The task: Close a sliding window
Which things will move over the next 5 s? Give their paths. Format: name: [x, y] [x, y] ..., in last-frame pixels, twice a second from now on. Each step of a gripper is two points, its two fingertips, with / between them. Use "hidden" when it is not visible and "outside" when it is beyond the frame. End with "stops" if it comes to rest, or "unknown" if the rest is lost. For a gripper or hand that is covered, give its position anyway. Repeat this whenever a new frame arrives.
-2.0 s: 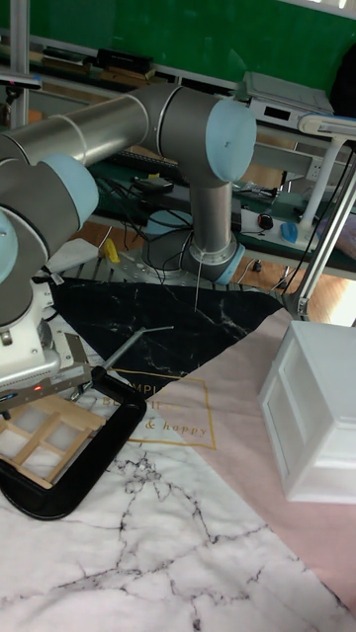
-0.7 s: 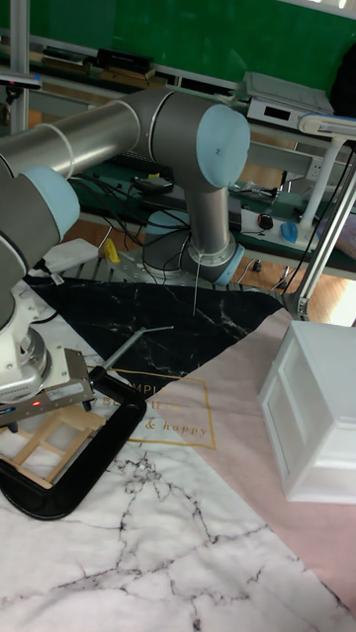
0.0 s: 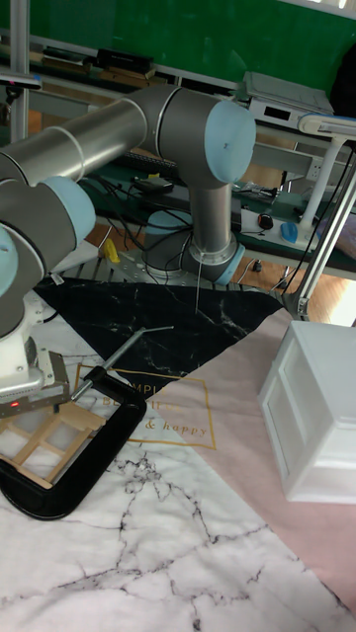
robot gripper: [0, 432]/[57, 413] [0, 447]/[23, 429] [0, 452]/[6, 436] [0, 451]/[1, 436] [0, 452]/[5, 437] [0, 454]/[13, 437] [0, 456]/[21, 437] [0, 468]/[12, 446] [0, 480]/[2, 455] [0, 477]/[4, 451] [0, 468]/[10, 441]

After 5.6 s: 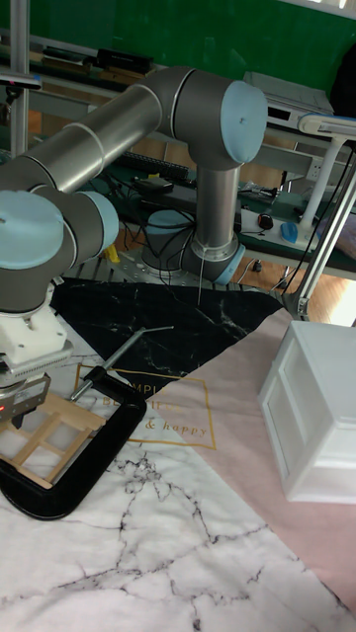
robot gripper: [0, 457]/[17, 429] [0, 470]/[3, 442] [0, 461]/[6, 431] [0, 454]/[14, 422] [0, 458]/[20, 426] [0, 461]/[23, 428] [0, 464]/[25, 431] [0, 465]/[24, 431] [0, 465]/[25, 431] [0, 466]/[27, 431] [0, 466]/[29, 430]

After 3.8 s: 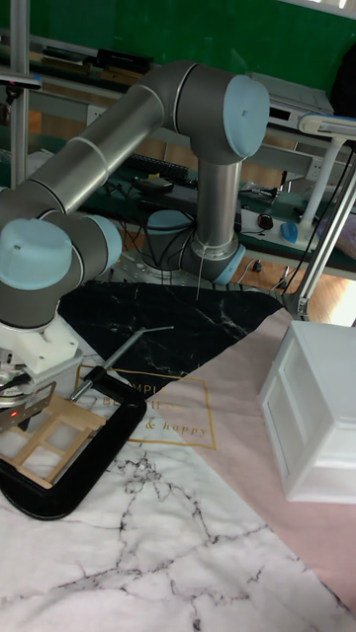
small wooden sliding window: [41, 437] [41, 437] [41, 437] [41, 437] [41, 437] [41, 437] [40, 437] [39, 438] [37, 439] [33, 442] [27, 447]
black C-clamp: [79, 443] [79, 443] [79, 443] [79, 443] [79, 443] [79, 443] [79, 443] [77, 444] [76, 446] [72, 449] [66, 454]
robot gripper: [0, 465]/[24, 432] [0, 466]/[26, 431] [0, 466]/[28, 431] [0, 466]/[29, 430] [0, 465]/[30, 429] [0, 467]/[28, 430] [0, 469]/[26, 431] [0, 471]/[23, 433] [0, 474]/[21, 435] [0, 479]/[15, 439] [0, 485]/[7, 444]

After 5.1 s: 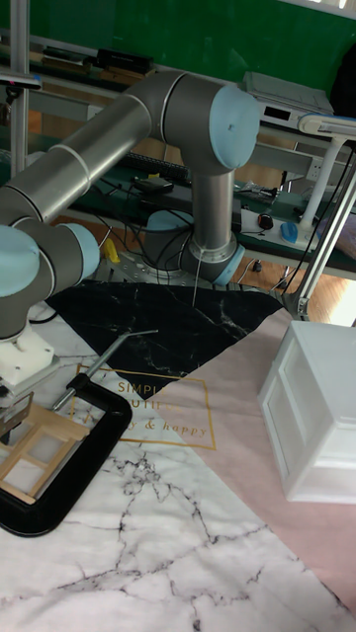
robot gripper: [0, 486]/[5, 445] [0, 482]/[9, 440] [0, 478]/[13, 436] [0, 475]/[16, 432] [0, 475]/[12, 432] [0, 474]/[8, 431] [0, 475]/[5, 432] [0, 482]/[2, 438] [0, 487]/[0, 442] stops

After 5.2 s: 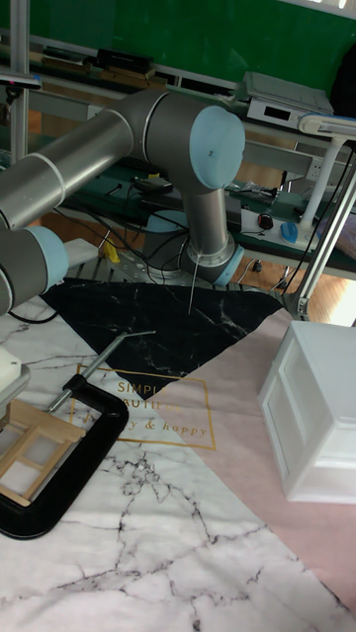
robot gripper: [0, 489]/[0, 444] [0, 485]/[0, 440] [0, 481]/[2, 435] [0, 477]/[7, 431] [0, 474]/[12, 427] [0, 470]/[11, 423] [0, 465]/[9, 419] [5, 444]/[42, 395] [13, 429]/[66, 379] [22, 424]/[73, 375] [19, 423]/[71, 375]

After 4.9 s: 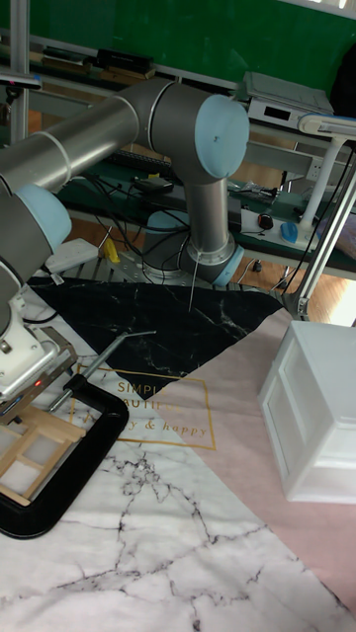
robot gripper: [20, 423]/[72, 374] [14, 426]/[67, 378] [8, 430]/[61, 383] [4, 433]/[58, 387] [2, 437]/[53, 392] [0, 441]/[49, 398] [0, 442]/[44, 402] [2, 438]/[47, 399] [4, 438]/[51, 397] [5, 441]/[52, 401] [6, 444]/[52, 403]

